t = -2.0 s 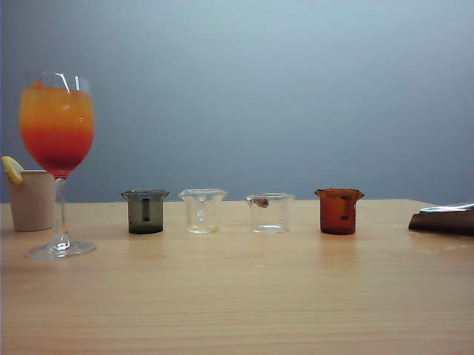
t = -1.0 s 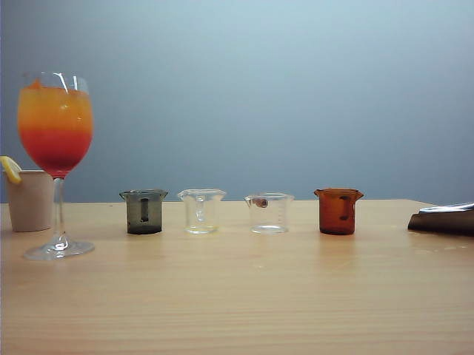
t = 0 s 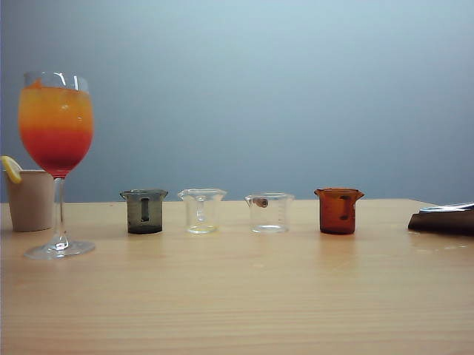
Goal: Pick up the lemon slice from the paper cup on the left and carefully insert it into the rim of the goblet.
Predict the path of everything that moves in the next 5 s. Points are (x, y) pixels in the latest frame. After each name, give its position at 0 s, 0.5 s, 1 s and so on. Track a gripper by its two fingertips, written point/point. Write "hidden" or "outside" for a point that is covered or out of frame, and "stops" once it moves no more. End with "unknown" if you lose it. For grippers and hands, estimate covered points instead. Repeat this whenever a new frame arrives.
robot's left gripper: outside outside outside/(12, 122) outside/(18, 126) outside/(22, 141) outside/(27, 145) outside/(19, 148) outside/(21, 150) outside/(22, 154) outside/(21, 148) outside/(18, 153)

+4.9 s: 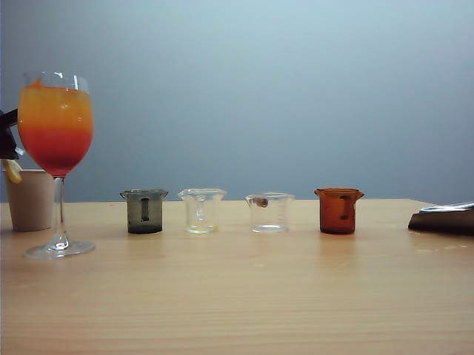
yellow lemon slice: (12, 169) (12, 169) (12, 170) (13, 165) (21, 157) (20, 110) (30, 44) (11, 39) (10, 50) (22, 54) (24, 61)
robot's left gripper: outside/(18, 152) outside/(18, 155) (1, 161)/(12, 157) (8, 154)/(14, 152) (16, 147)/(21, 145) (16, 103)/(21, 101) (22, 32)/(25, 29) (27, 24)/(29, 21) outside (12, 45)/(12, 42) (19, 55)/(18, 52)

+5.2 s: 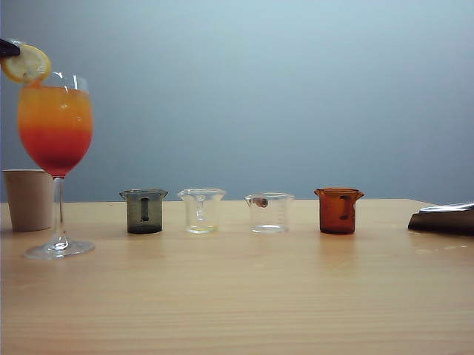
yellow lemon slice: (25, 64) (26, 73) (27, 78) (37, 79) stops
robot's left gripper: (19, 56)/(18, 53) (19, 65)/(19, 62) (21, 74)/(21, 71) (30, 75)/(30, 72) (26, 74)/(26, 71) (26, 74)/(26, 71) (26, 75)/(26, 71) (26, 76)/(26, 72) (26, 80)/(26, 70) (27, 84)/(26, 66) (24, 74)/(24, 52)

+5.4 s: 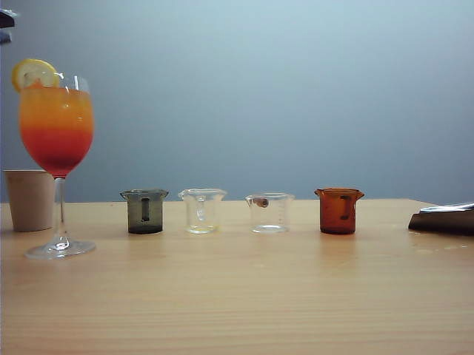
robot's left gripper: (10, 41)/(14, 24) outside outside outside outside outside outside outside outside outside outside

